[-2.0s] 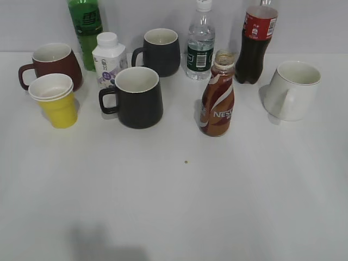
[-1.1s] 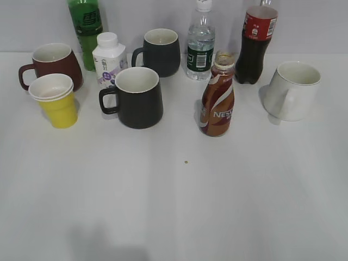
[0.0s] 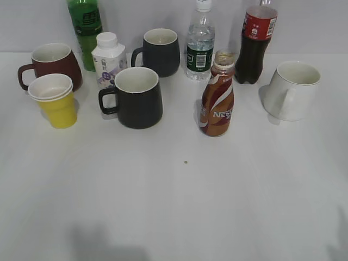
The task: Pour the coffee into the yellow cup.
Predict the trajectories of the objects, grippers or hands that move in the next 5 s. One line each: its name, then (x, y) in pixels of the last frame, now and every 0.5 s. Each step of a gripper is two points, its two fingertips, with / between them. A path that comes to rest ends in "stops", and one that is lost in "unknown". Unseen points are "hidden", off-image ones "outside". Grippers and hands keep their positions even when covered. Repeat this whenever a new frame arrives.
yellow paper cup: (54, 101) (54, 101) (54, 101) (54, 101) (54, 101) (56, 99) (60, 96) (59, 98) (67, 112) (88, 124) (112, 128)
robot's left gripper: outside outside outside outside/(29, 121) (20, 103)/(51, 107) (45, 105)/(74, 111) (62, 96)/(88, 101) (65, 96)/(86, 101) (69, 114)/(89, 120) (101, 124)/(117, 137) (126, 129)/(140, 145)
robot's right gripper: outside outside (347, 85)/outside (308, 94)/(345, 87) (283, 70)/(319, 62) (270, 55)/(306, 50) (261, 65)/(295, 58) (234, 85)/(264, 72) (223, 103)/(250, 87) (210, 108)/(235, 96) (196, 97)/(220, 86)

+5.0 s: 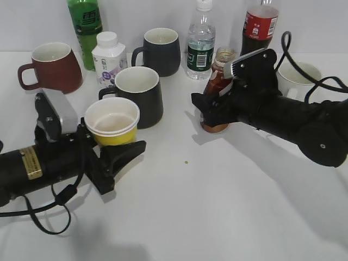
yellow paper cup: (114, 128) (117, 123) (132, 133) (140, 123) (151, 126) (166, 131) (172, 134) (172, 136) (173, 138) (174, 142) (175, 144)
brown Nescafe coffee bottle: (218, 91) (218, 89) (214, 88) (209, 79) (206, 78) (204, 77) (201, 78) (200, 80) (199, 81) stops
robot's left gripper: (128, 128)/(142, 145) (132, 123)/(146, 139) (147, 133)/(160, 151) (154, 125)/(167, 142) (164, 129)/(175, 145) (179, 132)/(189, 149) (184, 136)/(194, 155) (185, 138)/(194, 157) (185, 141)/(194, 160) (186, 146)/(194, 165) (186, 146)/(194, 166)
robot's right gripper: (196, 98)/(219, 86) (195, 106)/(214, 97) (192, 106)/(211, 93) (191, 94)/(206, 72) (188, 92)/(198, 65) (190, 84)/(197, 56) (192, 84)/(195, 56) (193, 84)/(194, 56) (193, 84)/(194, 57) (195, 82)/(194, 55) (196, 81)/(195, 54)

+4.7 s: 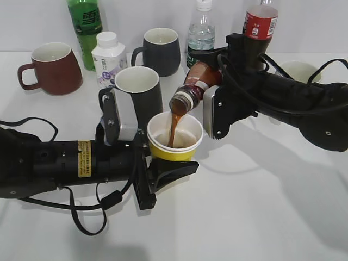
yellow paper cup: (175, 144) (175, 144) (175, 144) (175, 144) (175, 145) (174, 141) (168, 128) (159, 110) (131, 93) (92, 77) (62, 71)
brown Nescafe coffee bottle: (198, 82) (198, 82) (198, 82) (198, 82) (198, 82) (199, 79) (203, 70) (210, 56) (218, 51) (224, 53) (225, 52)
robot's left gripper: (186, 146)/(194, 166) (186, 146)/(194, 166) (186, 147)/(194, 166) (186, 147)/(194, 166) (185, 147)/(194, 167) (186, 145)/(194, 164) (181, 134)/(191, 152) (176, 114)/(186, 132) (151, 96)/(163, 110) (106, 80)/(120, 89) (71, 70)/(87, 76)
robot's right gripper: (195, 82)/(195, 55) (196, 81)/(195, 54) (196, 79)/(194, 52) (196, 78)/(194, 52) (196, 78)/(194, 52) (195, 78)/(195, 51) (191, 80)/(199, 51) (187, 77)/(204, 56) (201, 66)/(222, 53) (202, 72)/(223, 60) (203, 71)/(224, 59)

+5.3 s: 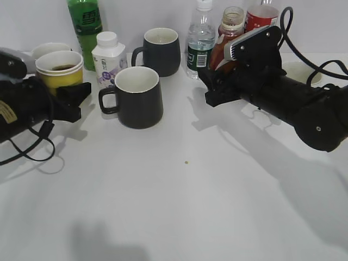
yellow paper cup: (61, 79) (68, 93) (69, 97) stops
brown Nescafe coffee bottle: (225, 52) (225, 52) (221, 57) (216, 62) (209, 70) (206, 75) stops
robot's left gripper: (73, 82)/(89, 87) (77, 96)/(92, 101) (77, 100)/(95, 106) (66, 108)/(90, 115) (53, 123)/(79, 129) (40, 123)/(66, 131) (24, 108)/(52, 110) (1, 119)/(35, 118) outside outside outside
robot's right gripper: (203, 71)/(224, 59) (203, 71)/(225, 59) (203, 71)/(225, 59) (199, 69)/(219, 57) (187, 87)/(206, 77) (183, 92)/(205, 81) (192, 100)/(217, 89) (213, 127)/(238, 118) (249, 138)/(278, 129) (334, 226)/outside outside

